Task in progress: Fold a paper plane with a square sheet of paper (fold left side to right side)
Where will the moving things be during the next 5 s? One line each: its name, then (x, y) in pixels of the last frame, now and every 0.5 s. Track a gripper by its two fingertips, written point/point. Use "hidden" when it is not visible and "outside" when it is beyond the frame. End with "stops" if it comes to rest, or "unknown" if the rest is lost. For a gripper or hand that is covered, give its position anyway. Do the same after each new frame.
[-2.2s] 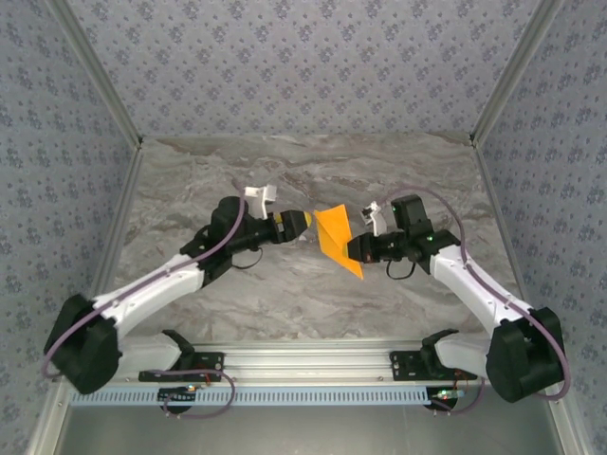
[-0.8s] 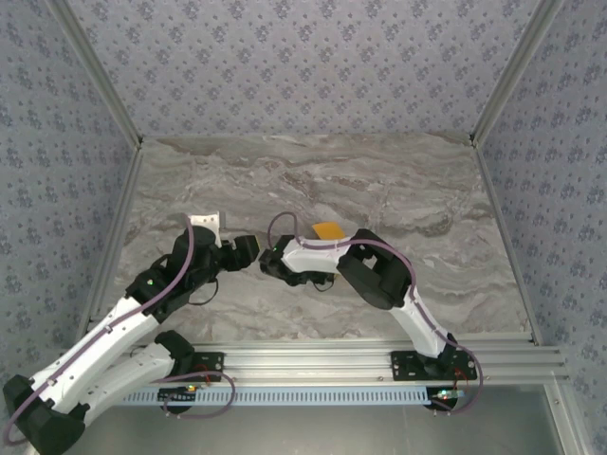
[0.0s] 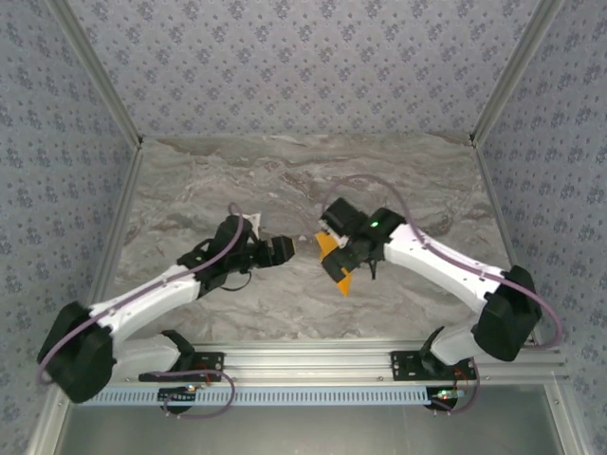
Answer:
orange paper sheet: (337, 258) (337, 258) (335, 258) (324, 259) (317, 259) (319, 262) (320, 264) (322, 264) (328, 262) stops
robot's left gripper: (272, 251)/(292, 247) (315, 249)/(330, 244) (329, 247)/(331, 247) (316, 248)/(316, 248) (311, 249)/(311, 249) (312, 251)/(312, 251) (312, 254)/(312, 254) (298, 252)/(312, 250) (272, 244)/(295, 251) (298, 280)/(322, 297) (320, 280)/(345, 298)
robot's right gripper: (335, 269)/(364, 247) (357, 263)/(387, 258) (354, 262)/(383, 260) (345, 254)/(369, 253) (329, 250)/(344, 250) (325, 248)/(332, 248) (329, 252)/(331, 252) (335, 252)/(336, 252) (343, 251)/(343, 251) stops

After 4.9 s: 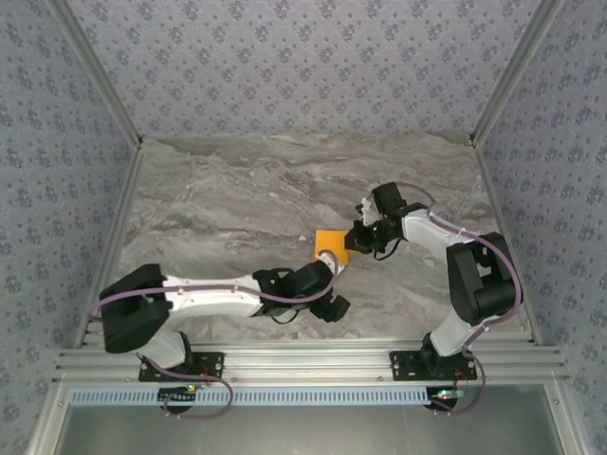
robot's left gripper: (318, 284)/(342, 303) (323, 272)/(346, 288) (320, 271)/(337, 283) (324, 275)/(337, 284) (327, 277)/(335, 283) (330, 279)/(333, 281) (331, 281)/(333, 282) (331, 271)/(332, 271) (331, 271)/(331, 271) (329, 268)/(329, 268) (330, 266)/(330, 266)
robot's right gripper: (343, 248)/(344, 249) (342, 248)/(343, 248) (342, 248)/(342, 249) (343, 251)/(343, 252) (344, 251)/(344, 252) (344, 252)/(345, 252) (351, 229)/(368, 233) (361, 243)/(381, 247) (351, 250)/(368, 254) (343, 249)/(359, 253) (338, 251)/(351, 256)

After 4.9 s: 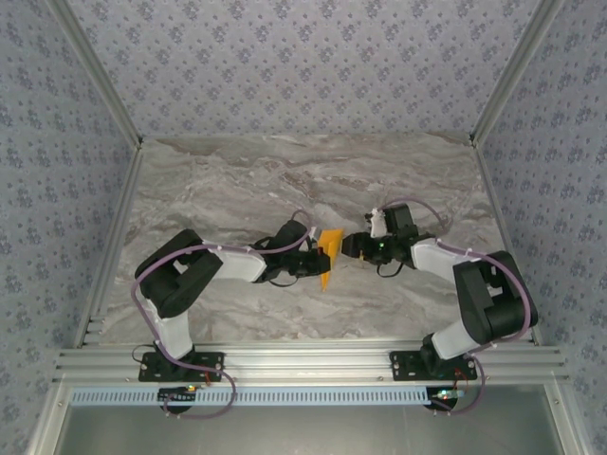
robot's left gripper: (330, 266)/(330, 266) (332, 264)/(332, 264) (331, 265)/(331, 265) (331, 265)/(332, 265) (329, 265)/(332, 264) (316, 258)/(322, 256) (320, 252)/(326, 249) (325, 254)/(328, 252) (326, 251)/(326, 251) stops
robot's right gripper: (340, 250)/(353, 254) (333, 254)/(344, 258) (330, 249)/(340, 254) (330, 249)/(341, 254) (330, 250)/(341, 255) (330, 250)/(341, 255) (331, 250)/(341, 255) (331, 250)/(341, 255) (332, 246)/(344, 252) (331, 235)/(346, 243) (325, 232)/(340, 239)

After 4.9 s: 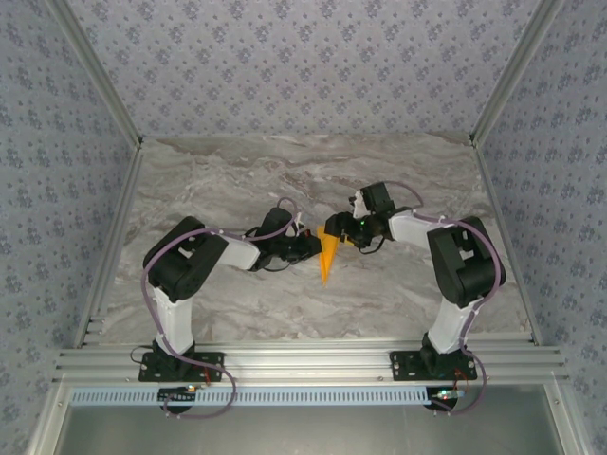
robot's left gripper: (323, 249)/(323, 249) (323, 249)/(323, 249) (323, 248)/(323, 248) (321, 248)/(321, 248) (321, 250)/(321, 250) (321, 250)/(321, 250) (322, 250)/(322, 250) (322, 250)/(322, 250) (322, 250)/(322, 250) (317, 244)/(320, 244) (334, 265)/(336, 264)
robot's right gripper: (325, 232)/(340, 239) (323, 231)/(338, 238) (322, 234)/(338, 240) (322, 235)/(338, 241) (322, 234)/(339, 239) (329, 231)/(332, 232) (329, 239)/(331, 240) (331, 241)/(334, 241) stops

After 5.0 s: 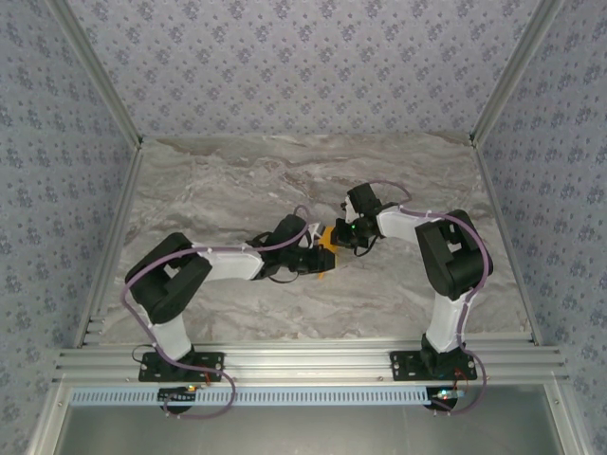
robot's left gripper: (333, 265)/(336, 264) (332, 269)/(334, 268) (329, 273)/(331, 272) stops
robot's right gripper: (333, 244)/(335, 244) (333, 244)/(335, 244) (333, 244)/(335, 244) (335, 244)/(337, 244) (334, 247)/(335, 248) (327, 252)/(328, 252) (330, 247)/(331, 247) (339, 233)/(340, 233) (352, 217)/(353, 218) (332, 231)/(334, 231) (330, 246)/(332, 246)

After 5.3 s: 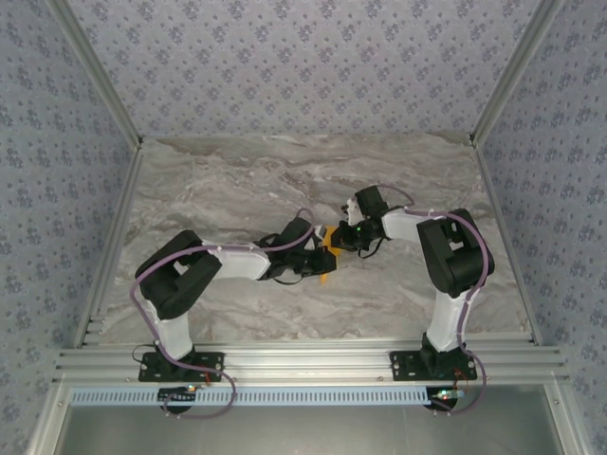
orange paper sheet: (331, 248) (331, 248) (331, 248) (331, 248) (331, 248) (332, 248) (332, 248) (331, 248) (338, 242) (351, 232) (355, 229)
robot's left gripper: (335, 267)/(336, 267) (331, 276)/(333, 276) (327, 281)/(329, 280) (322, 286)/(323, 286) (332, 262)/(334, 262) (328, 273)/(329, 273) (328, 273)/(329, 273) (328, 273)/(329, 273) (329, 272)/(329, 272) (328, 273)/(328, 273) (308, 268)/(316, 267)
robot's right gripper: (331, 246)/(332, 246) (331, 246)/(332, 246) (331, 246)/(333, 246) (331, 246)/(333, 246) (331, 246)/(332, 246) (334, 246)/(335, 246) (329, 258)/(330, 258) (329, 259)/(331, 259) (335, 251)/(336, 251) (356, 229)/(360, 230) (353, 227)/(370, 232)

